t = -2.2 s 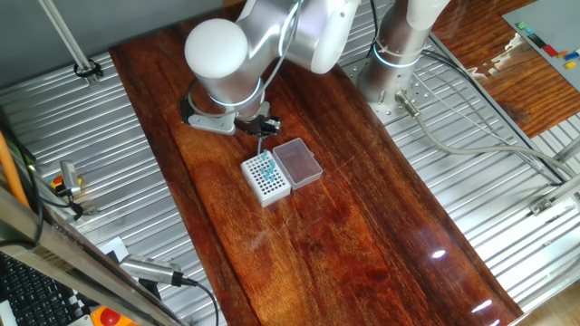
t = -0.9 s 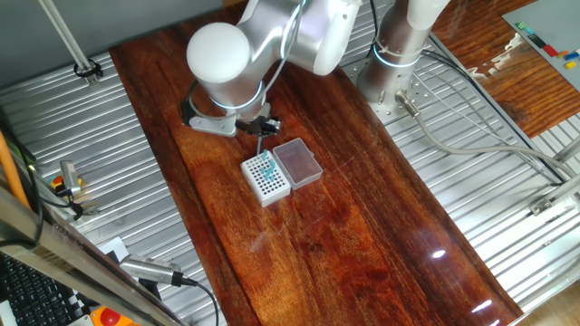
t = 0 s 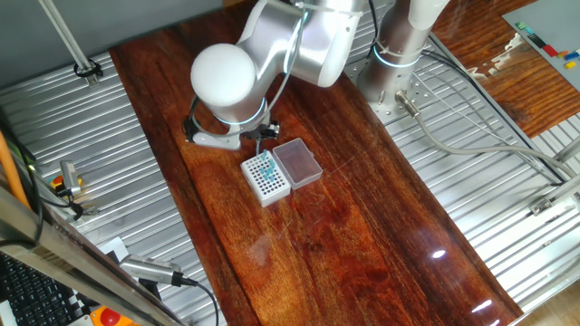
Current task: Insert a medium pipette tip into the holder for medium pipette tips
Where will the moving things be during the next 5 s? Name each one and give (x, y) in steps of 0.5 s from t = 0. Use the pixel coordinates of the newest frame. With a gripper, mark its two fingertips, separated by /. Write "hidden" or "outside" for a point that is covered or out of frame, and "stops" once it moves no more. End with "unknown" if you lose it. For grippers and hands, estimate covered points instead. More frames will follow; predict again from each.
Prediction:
gripper: (260, 135)/(258, 135) (260, 132)/(257, 132) (259, 132)/(257, 132) (259, 133)/(257, 132) (260, 132)/(258, 132) (260, 133)/(258, 132) (261, 137)/(259, 137) (262, 138)/(258, 137) (267, 135)/(250, 134) (272, 129)/(243, 126) (272, 124)/(253, 120)

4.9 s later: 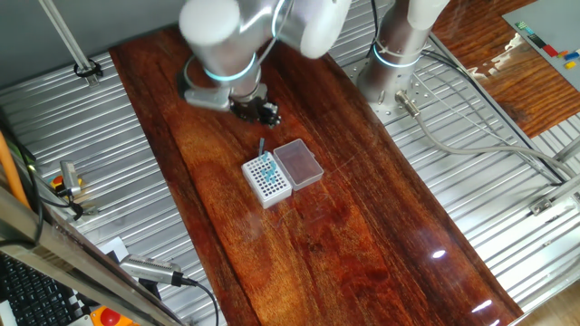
gripper: (272, 125)/(250, 121) (267, 123)/(261, 121) (265, 129)/(265, 129) (265, 134)/(265, 134) (264, 136)/(264, 136) (262, 133)/(262, 133) (263, 129)/(263, 129) (263, 133)/(263, 133) (262, 138)/(262, 138) (260, 137)/(260, 137) (262, 133)/(262, 133)

